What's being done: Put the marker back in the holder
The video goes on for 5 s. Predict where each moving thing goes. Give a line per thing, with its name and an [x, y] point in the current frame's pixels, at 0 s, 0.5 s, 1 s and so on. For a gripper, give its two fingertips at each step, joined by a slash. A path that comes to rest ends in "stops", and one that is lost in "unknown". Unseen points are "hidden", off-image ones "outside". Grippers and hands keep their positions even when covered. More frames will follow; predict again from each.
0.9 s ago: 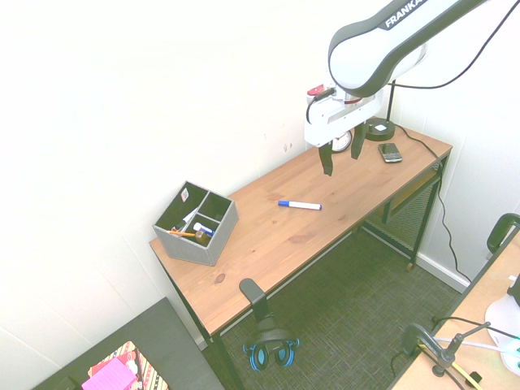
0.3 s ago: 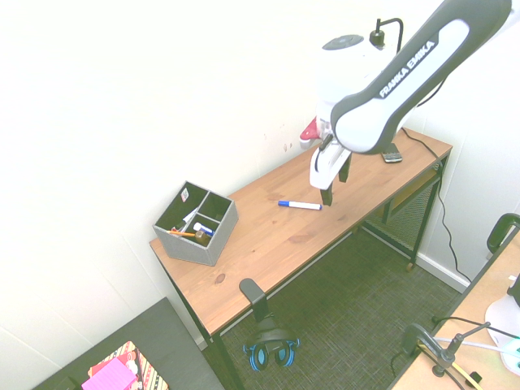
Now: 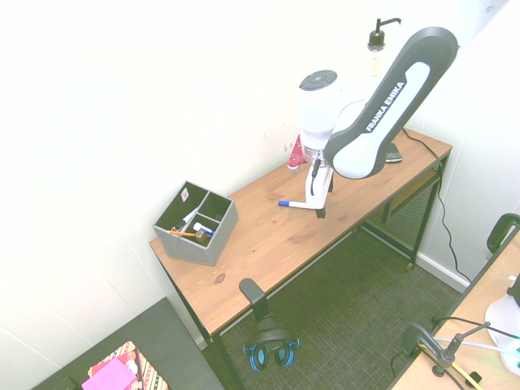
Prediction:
white marker with blue cap: [300, 206] [300, 206] [300, 206] [300, 206] [298, 206] [293, 208] [288, 209] [252, 196] [222, 205] [219, 209] [219, 210]
robot gripper: [321, 218]/[330, 193] [304, 216]/[313, 193] [300, 222]/[309, 200] [298, 219]/[306, 202] [296, 217]/[302, 204] [291, 215]/[297, 206] [287, 213]/[292, 208] [250, 199]/[256, 196] [218, 206]/[227, 204] [214, 211]/[223, 210] [214, 213]/[223, 211]

